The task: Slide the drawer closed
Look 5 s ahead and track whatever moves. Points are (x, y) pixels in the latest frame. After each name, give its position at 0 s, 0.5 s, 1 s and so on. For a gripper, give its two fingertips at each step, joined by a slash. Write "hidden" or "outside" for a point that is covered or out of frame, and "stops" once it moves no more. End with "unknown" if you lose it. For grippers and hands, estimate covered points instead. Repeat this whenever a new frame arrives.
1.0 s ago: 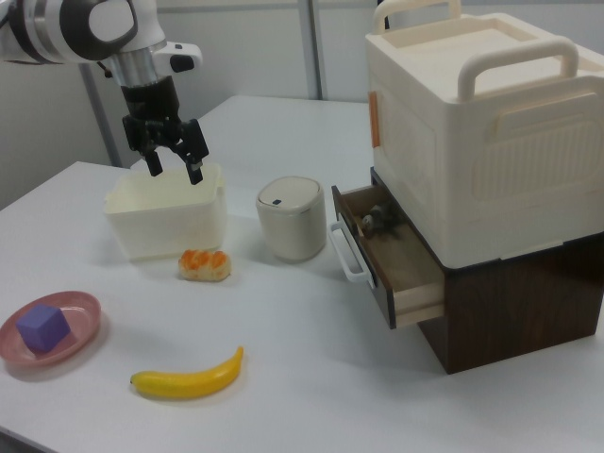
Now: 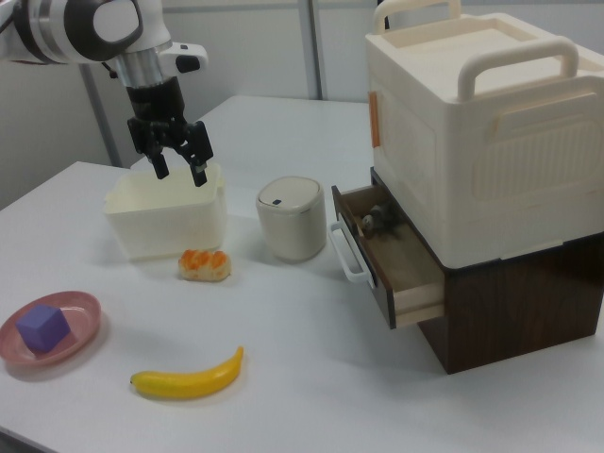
wooden drawer with white handle: (389, 249) (389, 249) (389, 249) (389, 249) (389, 249) (402, 246) (418, 242) (433, 237) stops
gripper: (201, 183)/(166, 176) (187, 187)/(184, 186) (200, 195)/(200, 195) (249, 233)/(248, 233) (296, 258)/(296, 258) (338, 263)/(338, 262) (373, 267)/(373, 266) (389, 267)/(388, 267) (380, 257)/(379, 256) (303, 231)/(301, 230) (229, 200)/(214, 197)

